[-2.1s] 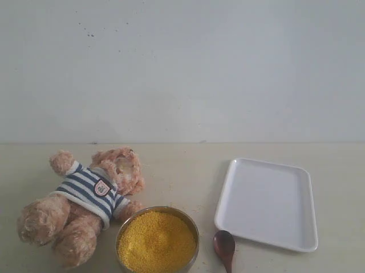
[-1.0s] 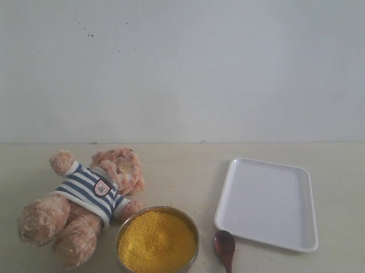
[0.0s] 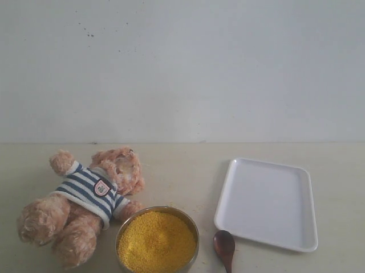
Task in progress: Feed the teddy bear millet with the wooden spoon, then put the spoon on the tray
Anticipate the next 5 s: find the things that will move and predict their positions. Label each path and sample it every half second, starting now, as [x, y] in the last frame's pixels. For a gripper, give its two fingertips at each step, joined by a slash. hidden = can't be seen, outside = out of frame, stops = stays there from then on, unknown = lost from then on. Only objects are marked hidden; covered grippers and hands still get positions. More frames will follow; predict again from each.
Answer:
teddy bear in striped shirt: [82, 205] [82, 205] [82, 205] [77, 211] [70, 221] [63, 230] [65, 237] [72, 238] stops
left gripper: outside [50, 176]/[44, 161] [78, 189]/[74, 167] outside outside outside outside outside outside outside outside

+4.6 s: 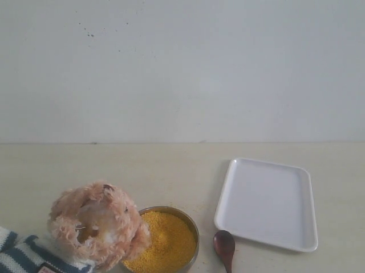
teddy bear in striped shirt: [74, 239] [74, 239] [73, 238] [72, 239] [69, 243] [66, 247] [63, 249] [58, 246] [58, 246] [52, 241] [45, 235]
wooden spoon: [225, 250] [225, 250] [225, 250] [225, 250] [225, 250] [225, 250] [225, 250] [222, 252] [204, 259] [244, 250] [225, 246]

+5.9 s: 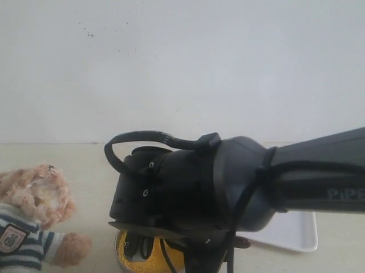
teddy bear in striped shirt: [31, 225] [23, 211] [32, 225] [41, 238] [42, 238] [42, 238] [42, 239] [43, 240] stops
wooden spoon: [191, 239] [190, 241] [190, 242] [190, 243] [187, 257] [186, 259] [176, 257] [168, 255] [164, 255] [164, 250] [157, 239]
right gripper: [202, 246]/[204, 235] [201, 247]/[202, 237] [201, 249]/[202, 238] [201, 250]/[202, 239] [198, 265]/[200, 255] [197, 267]/[199, 257] [184, 267]/[188, 258] [177, 269]/[184, 261] [173, 270]/[180, 262] [175, 270]/[182, 263] [170, 257]/[177, 250]

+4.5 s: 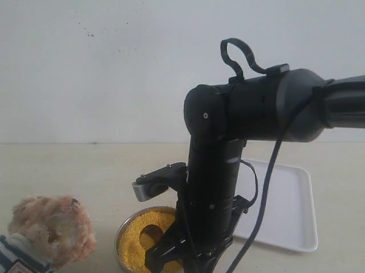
wooden spoon: [164, 250] [157, 239] [109, 235] [106, 235] [102, 236] [104, 240] [111, 246] hidden [175, 195] [185, 220] [193, 227]
right gripper: [175, 270]/[182, 263] [170, 257]/[177, 250] [128, 259]/[136, 251] [125, 259]/[133, 251] [122, 258]/[130, 250] [121, 256]/[127, 247] [120, 251]/[123, 240] [143, 224]/[146, 213] [183, 204]/[187, 195] [192, 228]/[196, 219] [201, 235]/[204, 225]

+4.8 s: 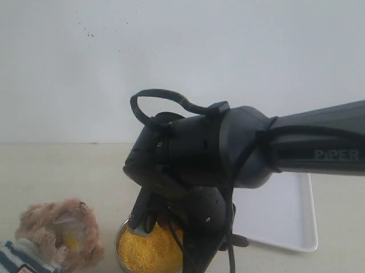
wooden spoon: [194, 227] [191, 226] [180, 242] [177, 256] [173, 252] [169, 250] [162, 245] [157, 232] [111, 234] [98, 236] [93, 246]
right gripper: [201, 235]/[205, 226] [200, 233]/[202, 224] [189, 249]/[192, 239] [185, 264]/[189, 255] [181, 263]/[186, 255] [179, 266]/[186, 259] [174, 261]/[181, 254] [166, 246]/[173, 239] [129, 258]/[137, 251] [118, 260]/[126, 253] [113, 269]/[120, 261]

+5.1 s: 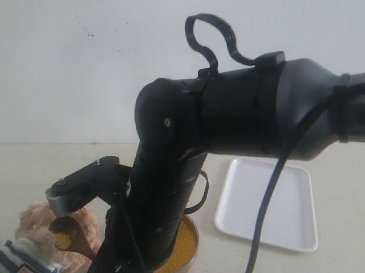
wooden spoon: [91, 249] [97, 251] [106, 256] hidden hidden [190, 206] [192, 224] [182, 224] [182, 223] [182, 223] [182, 233]
right gripper: [112, 271]/[119, 263] [113, 268]/[119, 259] [117, 264]/[120, 253] [115, 263]/[118, 252] [131, 247]/[134, 236] [201, 217]/[205, 207] [203, 231]/[205, 221] [194, 230]/[195, 220] [194, 228]/[195, 217] [194, 228]/[195, 218] [196, 238]/[196, 227]

